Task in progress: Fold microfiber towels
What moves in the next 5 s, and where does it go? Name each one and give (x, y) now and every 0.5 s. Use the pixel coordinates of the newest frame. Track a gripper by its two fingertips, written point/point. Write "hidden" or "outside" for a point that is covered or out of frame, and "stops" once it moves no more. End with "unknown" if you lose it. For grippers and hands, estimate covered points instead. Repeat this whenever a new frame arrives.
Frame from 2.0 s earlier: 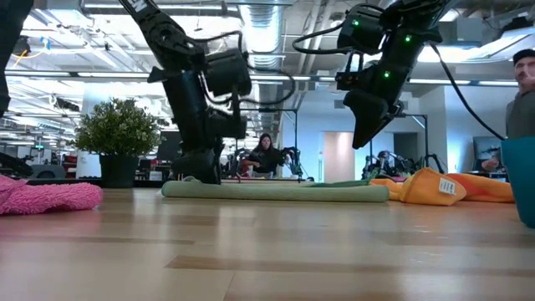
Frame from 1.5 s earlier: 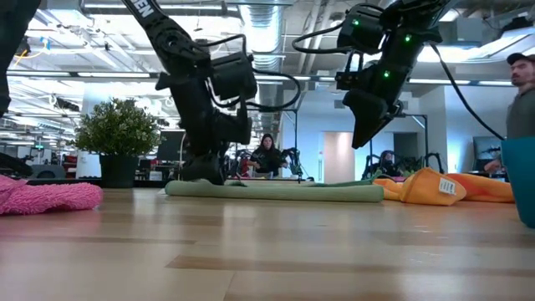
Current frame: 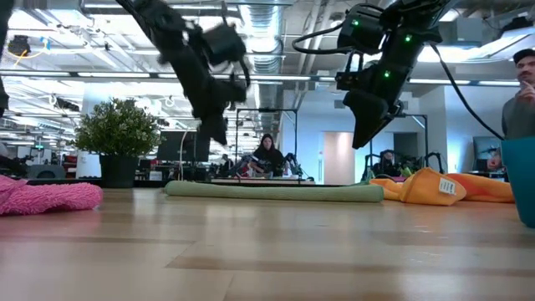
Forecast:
green microfiber towel: (273, 191) (273, 192) (273, 192) (273, 192) (275, 192) (278, 190) (279, 187) (284, 183) (305, 181) (326, 181) (330, 185)
robot's left gripper: (224, 139)/(225, 144) (202, 158)/(198, 162) (194, 175)/(190, 179) (184, 193)/(180, 198) (186, 194)/(186, 195) (195, 188)/(195, 188) (208, 178)/(208, 178) (238, 156)/(238, 156) (300, 151)/(300, 151) (334, 151)/(334, 151) (339, 157)/(338, 158)
robot's right gripper: (354, 148)/(359, 146) (354, 147)/(357, 146) (354, 145)/(354, 145) (355, 146)/(356, 145) (357, 146)/(357, 146) (361, 148)/(361, 147) (364, 144)/(364, 143) (369, 119)/(369, 120) (378, 121)/(378, 121) (384, 123)/(383, 123) (386, 124)/(385, 124)

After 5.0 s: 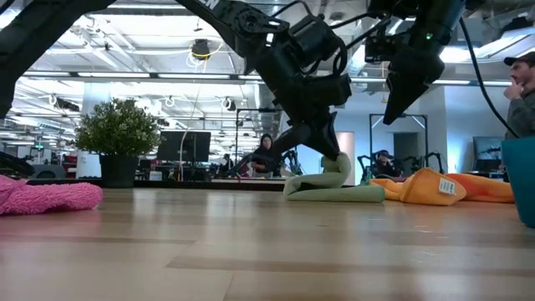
green microfiber towel: (330, 185) (333, 186) (335, 185) (338, 185) (337, 186) (338, 188) stops
robot's left gripper: (338, 157)/(338, 158) (341, 153)/(337, 160) (321, 124)/(318, 130) (272, 86)/(269, 86) (262, 69)/(259, 69) (261, 69)/(259, 70) (257, 71)/(253, 72) stops
robot's right gripper: (386, 124)/(385, 124) (386, 124)/(385, 124) (384, 123)/(383, 123) (338, 142)/(338, 140) (333, 174)/(334, 170) (355, 178)/(357, 172) (365, 155)/(361, 150) (367, 189)/(357, 181) (365, 192)/(355, 185) (364, 210)/(354, 201) (362, 207)/(361, 206)

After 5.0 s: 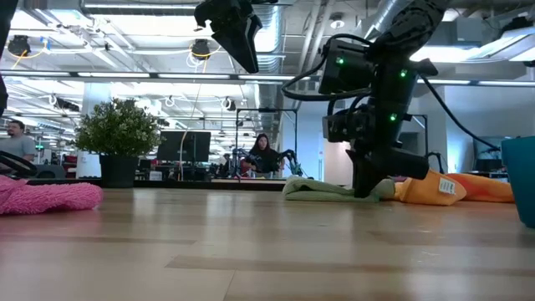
green microfiber towel: (339, 190) (348, 186) (371, 171) (435, 163) (499, 155) hidden hidden hidden hidden hidden hidden
robot's left gripper: (256, 72)/(253, 72) (253, 73)/(250, 72) (249, 68)/(245, 67) (248, 65)/(244, 63) (253, 63)/(249, 61) (258, 61)/(255, 59) (260, 60)/(258, 57) (272, 42)/(267, 33) (272, 42)/(267, 34) (264, 46)/(258, 39) (263, 50)/(257, 42)
robot's right gripper: (362, 207)/(361, 206) (368, 193)/(368, 193) (398, 146)/(397, 146) (516, 95)/(515, 95) outside outside outside outside outside outside outside

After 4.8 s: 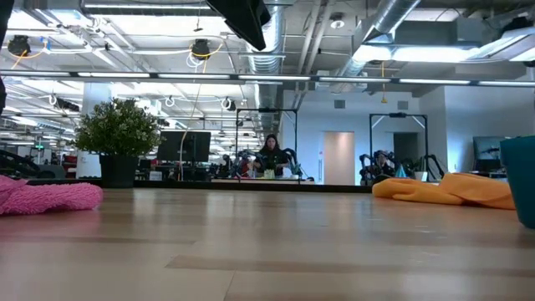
robot's left gripper: (263, 48)/(257, 40) (262, 50)/(257, 42) (256, 53)/(250, 46) (255, 53)/(249, 46) (254, 54)/(248, 46) (254, 54)/(248, 46) (254, 54)/(248, 46) (249, 56)/(243, 49) (247, 58)/(240, 50) stops
robot's right gripper: outside (532, 92)/(525, 93) (510, 139)/(508, 134) (529, 172)/(521, 161) outside outside/(530, 175) outside/(532, 177) (502, 175)/(501, 174) (499, 149)/(498, 149) (527, 154)/(513, 150) outside/(530, 168)

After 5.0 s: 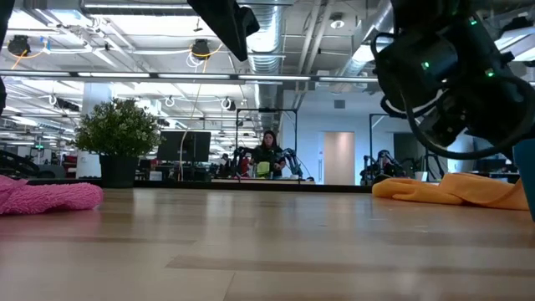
orange microfiber towel: (455, 191) (457, 189) (453, 181) (440, 166) (426, 153) (422, 149) (421, 149) stops
robot's left gripper: (244, 59)/(237, 51) (244, 59)/(237, 52) (244, 59)/(237, 52) (237, 62)/(230, 55) (298, 74)/(295, 70) (374, 88)/(383, 90) (414, 117)/(430, 120) (401, 134)/(416, 136) (376, 149)/(390, 153) (365, 164)/(379, 169) (359, 174)/(366, 177)
robot's right gripper: outside/(530, 168) outside/(532, 179) (474, 155)/(473, 155) (419, 104)/(419, 103) (419, 56)/(419, 56) (408, 44)/(408, 44) (405, 45)/(405, 45) stops

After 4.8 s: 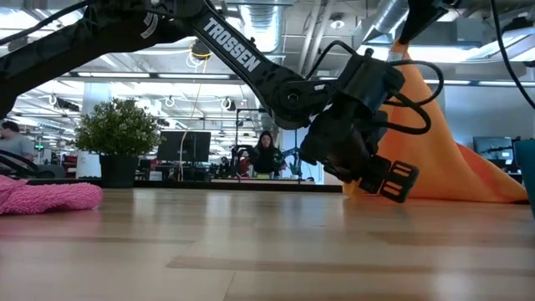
orange microfiber towel: (419, 149) (415, 148) (411, 148) (362, 125) (321, 110) (300, 109) (292, 115) (296, 131) (294, 154) (285, 171) (283, 171)
robot's left gripper: (357, 172)/(370, 178) (360, 171)/(360, 171) (335, 144)/(335, 144) (293, 77)/(293, 77) (266, 29)/(266, 29) (259, 33)/(259, 33) (246, 48)/(246, 48) (228, 77)/(228, 77) (203, 127)/(203, 127) (202, 150)/(202, 150) (211, 148)/(211, 148)
robot's right gripper: (402, 43)/(402, 43) (403, 43)/(403, 43) (418, 50)/(418, 50) (420, 44)/(420, 43) (396, 24)/(396, 24) (370, 27)/(371, 27) (375, 56)/(376, 56) (399, 83)/(399, 83) (424, 124)/(424, 124) (396, 166)/(395, 166) (367, 158)/(367, 157)

